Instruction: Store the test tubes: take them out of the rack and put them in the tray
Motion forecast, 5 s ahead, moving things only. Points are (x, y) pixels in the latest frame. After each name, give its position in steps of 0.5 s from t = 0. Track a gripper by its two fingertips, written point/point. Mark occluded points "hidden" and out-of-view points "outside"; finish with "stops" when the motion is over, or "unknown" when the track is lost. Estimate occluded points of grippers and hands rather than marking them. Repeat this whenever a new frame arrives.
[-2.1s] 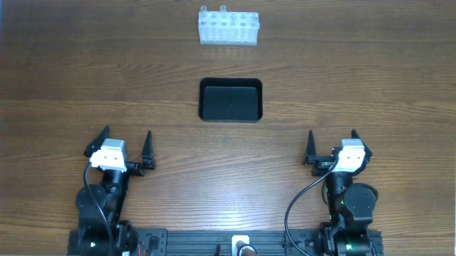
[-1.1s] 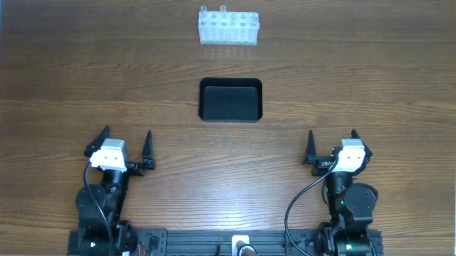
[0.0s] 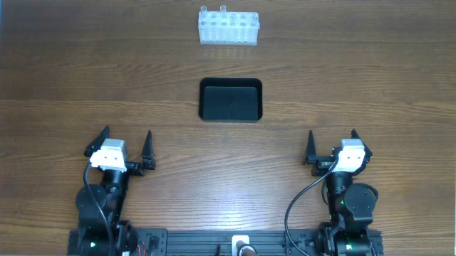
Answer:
robot's left gripper: (110, 127)/(149, 131) (110, 127)/(149, 131) (110, 127)/(149, 131) (105, 112)/(145, 117) (129, 43)/(170, 49) (161, 9)/(198, 11) (178, 4)/(212, 6) (178, 8)/(210, 9) (181, 0)/(214, 1) (187, 1)/(213, 2) (194, 2)/(211, 3)

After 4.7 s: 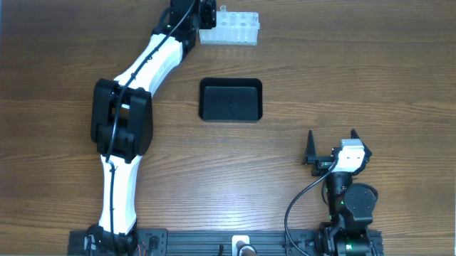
clear test tube: (204, 21) (204, 21) (204, 21) hidden hidden hidden (210, 88) (209, 95) (209, 100) (217, 102) (227, 103)
robot's left gripper: (188, 2)/(212, 3) (197, 3)/(211, 3) (201, 3)/(208, 3) (204, 4)/(207, 4) (203, 4)/(206, 4) outside (212, 71)/(216, 71) (205, 74)/(208, 73) (204, 78)/(209, 78) (201, 62)/(218, 60) outside

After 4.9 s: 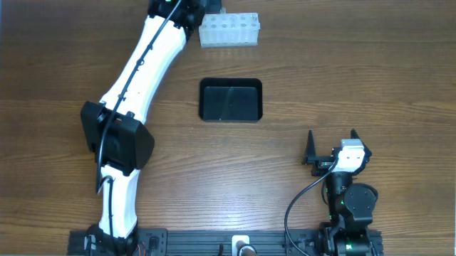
clear test tube: (224, 23) (224, 23) (224, 23) (223, 23) (222, 23) (222, 23) (222, 46) (221, 69) (220, 89) (219, 97) (217, 99)
robot's left gripper: outside outside/(232, 1) outside/(232, 2) (217, 3)/(228, 5) (223, 4)/(227, 5) (224, 2)/(228, 3) outside (220, 56)/(224, 56) (220, 70)/(223, 70) (218, 77)/(225, 77) (210, 49)/(229, 48)

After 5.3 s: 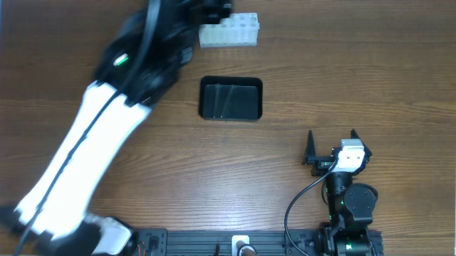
clear test tube: (216, 100) (212, 100) (208, 100) stops
robot's left gripper: outside (89, 82)/(132, 78) (104, 124)/(142, 125) (111, 128)/(148, 130) stops
robot's right gripper: (312, 131)/(351, 131) (312, 131)/(351, 131) (312, 131)/(351, 131) (312, 131)/(351, 131) (312, 131)/(351, 131) (312, 131)/(351, 131) (312, 131)/(351, 131) (312, 131)/(351, 131) (314, 91)/(357, 87) (251, 48)/(282, 40) (207, 32)/(236, 26)

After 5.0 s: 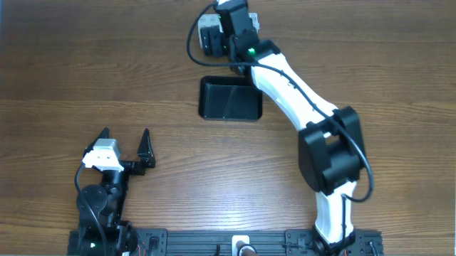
clear test tube: (229, 102) (229, 102) (229, 102) (229, 102) (229, 102) (229, 102) (229, 102) (229, 102) (216, 101) (211, 100) (211, 100)
clear test tube: hidden hidden hidden hidden hidden hidden hidden (230, 86) (228, 99) (221, 100) (216, 100)
robot's right gripper: (207, 32)/(236, 26) (211, 22)/(240, 20) (217, 15)/(243, 14) (227, 15)/(238, 15) (230, 15)/(234, 15) outside (242, 33)/(245, 33) (230, 69)/(232, 69) (226, 80)/(228, 80) (220, 82)/(230, 82) (218, 32)/(243, 28)

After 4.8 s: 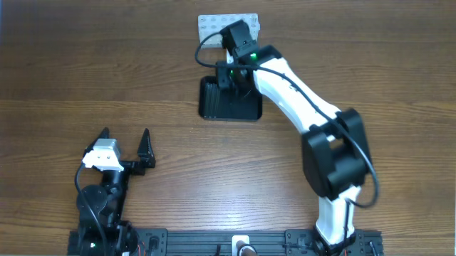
clear test tube: (254, 29) hidden hidden hidden hidden hidden hidden hidden (240, 88) (238, 95) (225, 100)
robot's right gripper: (219, 78)/(231, 78) outside (246, 10)/(279, 10) (249, 15)/(272, 15) (248, 15)/(260, 14) (250, 16)/(255, 16) (251, 16)/(253, 15) outside (245, 53)/(247, 53) (238, 78)/(239, 78) (227, 84)/(239, 84)

